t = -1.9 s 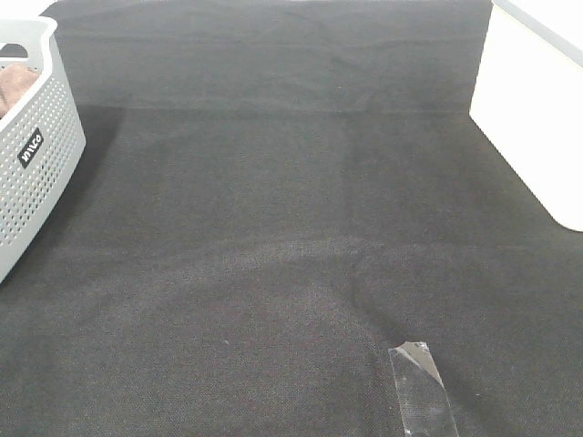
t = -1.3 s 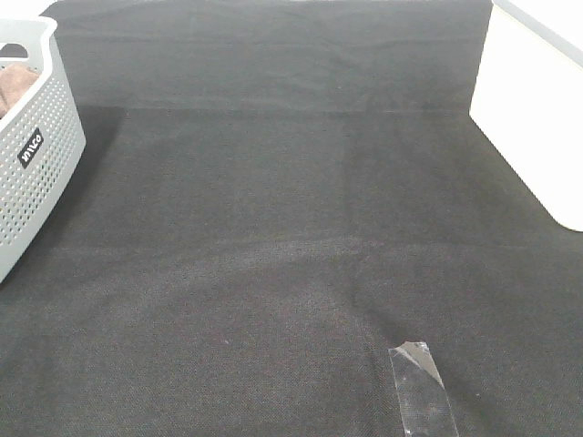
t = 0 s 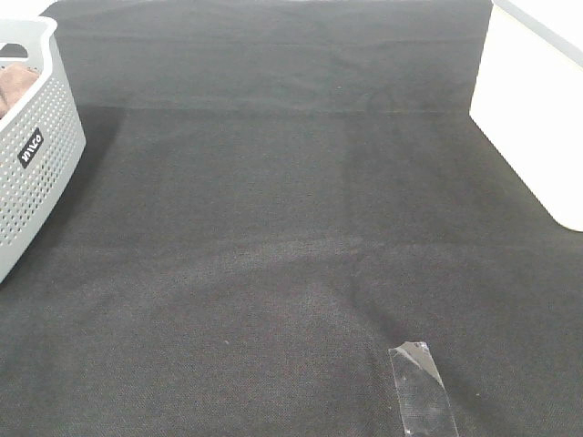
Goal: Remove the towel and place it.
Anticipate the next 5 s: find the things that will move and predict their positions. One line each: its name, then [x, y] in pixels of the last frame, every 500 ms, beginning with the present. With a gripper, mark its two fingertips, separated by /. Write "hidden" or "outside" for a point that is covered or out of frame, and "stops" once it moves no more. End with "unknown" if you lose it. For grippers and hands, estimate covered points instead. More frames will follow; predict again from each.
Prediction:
brown towel: [13, 87] [13, 87] [13, 87] [13, 87] [13, 87] [13, 87] [13, 87] [13, 87] [13, 87] [13, 86] [14, 63]

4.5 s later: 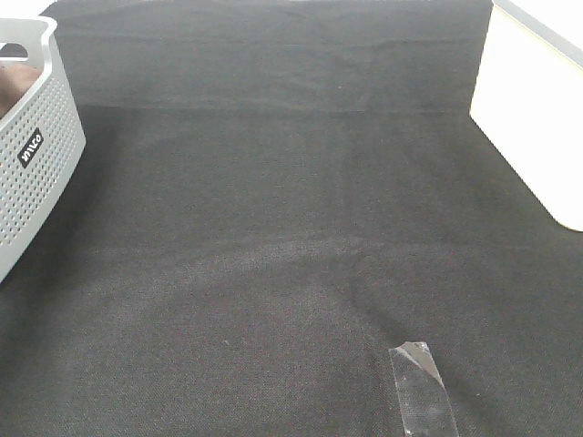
brown towel: [13, 86] [14, 62] [62, 66] [113, 73] [139, 72] [136, 74] [137, 79] [150, 87] [161, 70] [171, 73] [332, 58]
right gripper: outside outside outside [434, 115]/[496, 71] [308, 138]/[352, 88] [210, 136]/[251, 87] [168, 139]/[210, 98] [208, 122]/[223, 104] outside outside outside

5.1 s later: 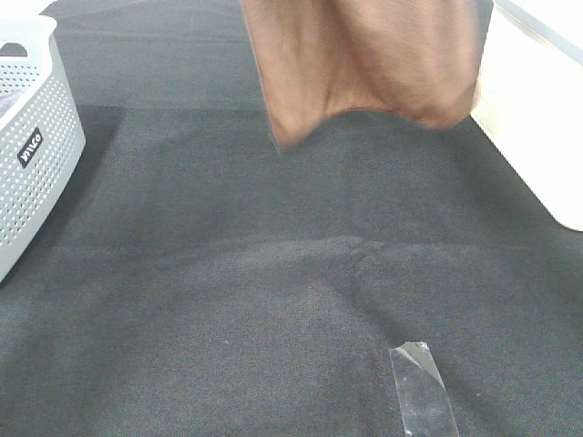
brown towel: [359, 55] [287, 72] [263, 70] [271, 62] [295, 62] [314, 67] [301, 71] [289, 84] [292, 162] [294, 253] [305, 290]
left gripper: outside outside outside outside outside outside outside [88, 37]/[94, 32] [34, 187]/[40, 179] [16, 348]/[23, 337] [45, 426]/[51, 416]
right gripper: outside outside outside outside outside outside outside outside [538, 138]/[544, 148] [575, 275]/[580, 286] [550, 359]/[558, 370]

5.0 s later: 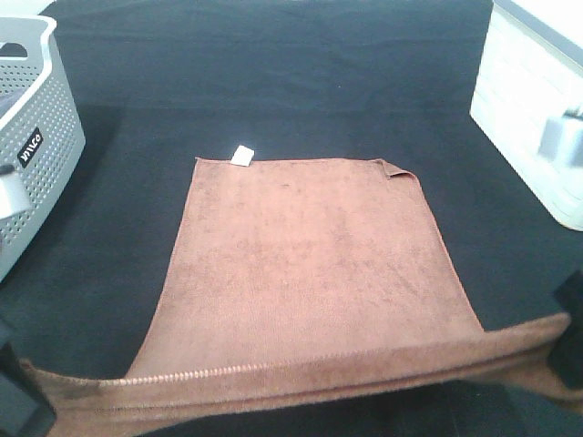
brown towel: [305, 290] [304, 308] [303, 317] stops
left gripper: [45, 426]/[51, 416] [40, 435]/[46, 430] outside outside outside outside outside [104, 197]/[177, 211] [102, 180]/[166, 182] [145, 192]/[199, 191] [160, 197]/[211, 196]
right gripper: [550, 359]/[558, 370] [546, 406]/[554, 417] outside outside outside outside outside [486, 191]/[557, 203] [447, 164]/[509, 171] [413, 188]/[465, 184] [389, 188]/[433, 186]

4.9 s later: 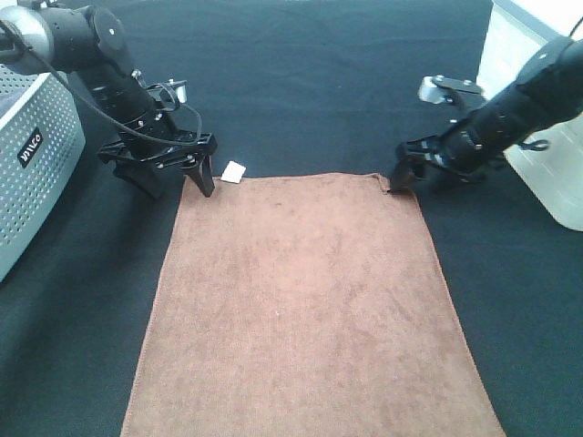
brown towel: [306, 317] [306, 317] [306, 317] [306, 317] [305, 303] [306, 279] [302, 267] [300, 273] [300, 280] [300, 284] [300, 288]
left gripper: [157, 198]/[209, 196] [181, 194]/[227, 194] [198, 193]/[231, 194] [203, 196]/[216, 196] [204, 158]/[210, 158] [226, 92]/[231, 90] [241, 60]/[245, 56] [245, 81]/[249, 78] [247, 96]/[251, 92] [248, 101]/[252, 97] [242, 97]/[248, 94]
right gripper: [392, 188]/[437, 187] [375, 186]/[405, 185] [368, 185]/[387, 185] [378, 185]/[388, 186] [364, 141]/[370, 143] [354, 80]/[358, 85] [347, 60]/[351, 66] [341, 83]/[344, 89] [340, 95]/[344, 101] [343, 99]/[346, 104] [346, 89]/[350, 95]

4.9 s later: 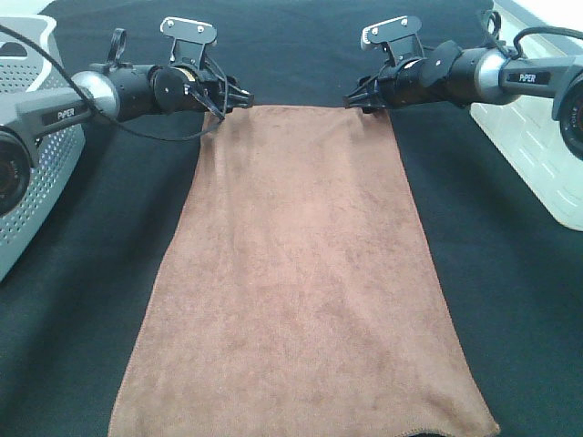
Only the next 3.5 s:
left gripper: [249, 105]/[253, 100] [225, 74]/[235, 75] outside outside outside outside outside outside
right gripper: [344, 101]/[348, 106] [349, 56]/[355, 63] outside outside outside outside outside outside

